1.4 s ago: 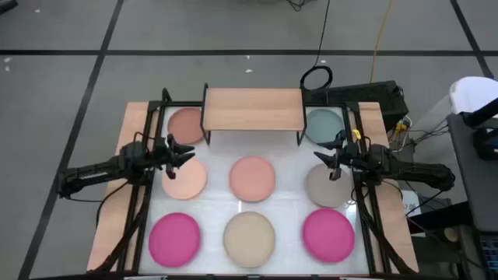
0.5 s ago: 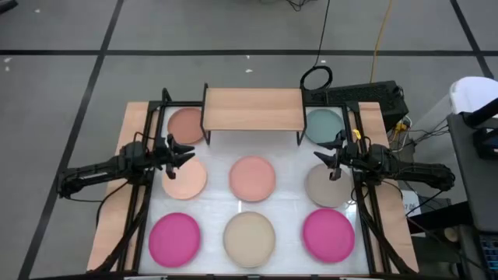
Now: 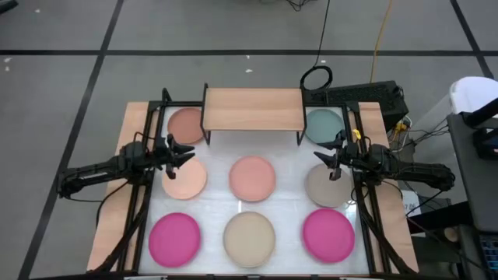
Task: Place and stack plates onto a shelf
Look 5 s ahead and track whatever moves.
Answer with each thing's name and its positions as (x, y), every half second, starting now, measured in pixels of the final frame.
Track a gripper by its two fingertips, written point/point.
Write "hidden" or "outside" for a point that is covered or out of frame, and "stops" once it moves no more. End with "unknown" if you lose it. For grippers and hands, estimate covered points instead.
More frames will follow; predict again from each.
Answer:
robot's right gripper: (313, 154)/(314, 146) (313, 154)/(314, 146) (313, 154)/(314, 146) (315, 151)/(316, 144) (323, 145)/(325, 137) (323, 141)/(326, 133) (305, 147)/(307, 140) (301, 155)/(305, 149) (311, 145)/(316, 140) (319, 142)/(324, 138) (320, 142)/(322, 140)

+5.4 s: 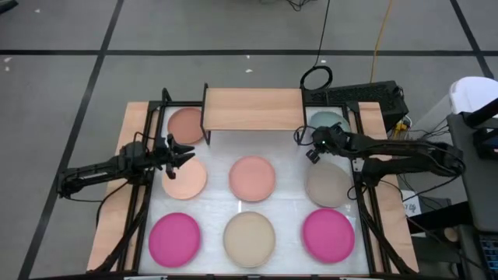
teal plate: (329, 129) (323, 91) (261, 76) (240, 93) (233, 102) (235, 105) stops
robot's left gripper: (195, 149)/(195, 155) (195, 149)/(195, 155) (195, 149)/(195, 155) (195, 149)/(195, 155) (195, 149)/(195, 155) (195, 149)/(195, 155) (195, 149)/(195, 155) (195, 149)/(195, 154) (190, 142)/(190, 147) (188, 140)/(188, 145) (196, 143)/(197, 150)
robot's right gripper: (314, 140)/(314, 140) (308, 106)/(308, 106) (252, 102)/(252, 102) (231, 117)/(231, 117) (231, 123)/(231, 122) (233, 124)/(233, 120) (269, 148)/(268, 142) (292, 169)/(292, 163) stops

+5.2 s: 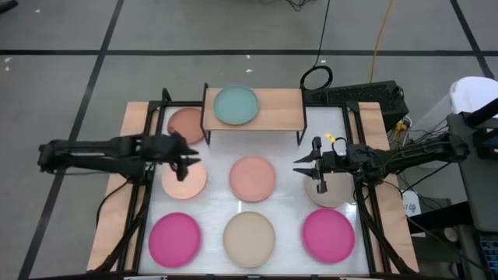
light peach plate: (184, 177) (184, 177) (184, 177) (188, 177) (203, 176) (211, 169) (232, 117) (236, 101) (240, 93) (241, 106) (241, 106)
robot's left gripper: (199, 154)/(201, 161) (191, 161)/(194, 167) (190, 155)/(194, 161) (190, 155)/(193, 161) (194, 163)/(194, 163) (202, 151)/(202, 151) (214, 100)/(214, 100) (216, 92)/(217, 92) (220, 85)/(221, 85) (217, 89)/(220, 90) (238, 95)/(240, 97)

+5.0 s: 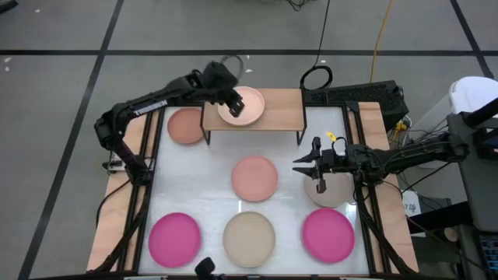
robot's left gripper: (238, 96)/(241, 98) (233, 106)/(235, 108) (226, 103)/(228, 106) (241, 97)/(243, 100) (225, 136)/(226, 140) (221, 154)/(221, 154) (222, 158)/(222, 158) stops
robot's right gripper: (293, 167)/(292, 162) (292, 168)/(292, 163) (292, 168)/(292, 163) (292, 169)/(292, 163) (293, 168)/(292, 162) (302, 174)/(302, 169) (303, 183)/(303, 179) (303, 187)/(304, 183) (306, 188)/(307, 184) (305, 189)/(307, 186) (309, 190)/(311, 187)

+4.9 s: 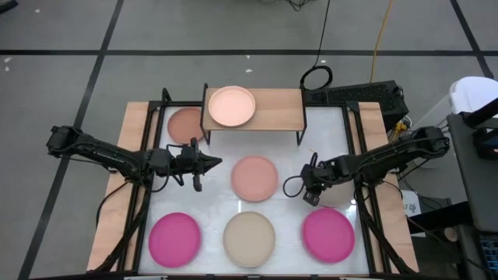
grey plate: (331, 185) (320, 168) (317, 169) (297, 175) (275, 120) (246, 86) (232, 91) (230, 96) (229, 99) (230, 101) (232, 104)
robot's right gripper: (307, 190)/(309, 186) (310, 188)/(310, 188) (310, 190)/(310, 190) (301, 190)/(301, 190) (278, 145)/(278, 145) (242, 114)/(242, 114) (233, 118)/(233, 118) (230, 118)/(230, 117) (230, 118)/(230, 117) (230, 118)/(230, 116) (230, 120)/(231, 113)

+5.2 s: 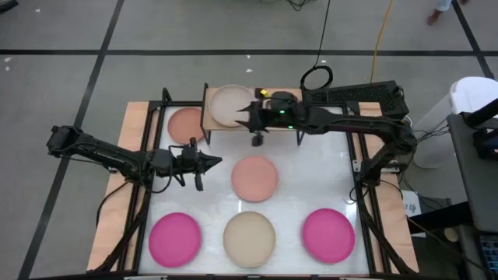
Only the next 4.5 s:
robot's left gripper: (222, 159)/(222, 160) (211, 156)/(211, 156) (202, 157)/(203, 157) (194, 150)/(197, 155) (186, 146)/(190, 151) (187, 144)/(190, 150) (190, 152)/(190, 152) (191, 147)/(192, 149) (184, 138)/(189, 145) (186, 139)/(188, 143)
robot's right gripper: (236, 121)/(237, 112) (272, 150)/(271, 141) (290, 184)/(287, 175) (297, 180)/(295, 172) stops

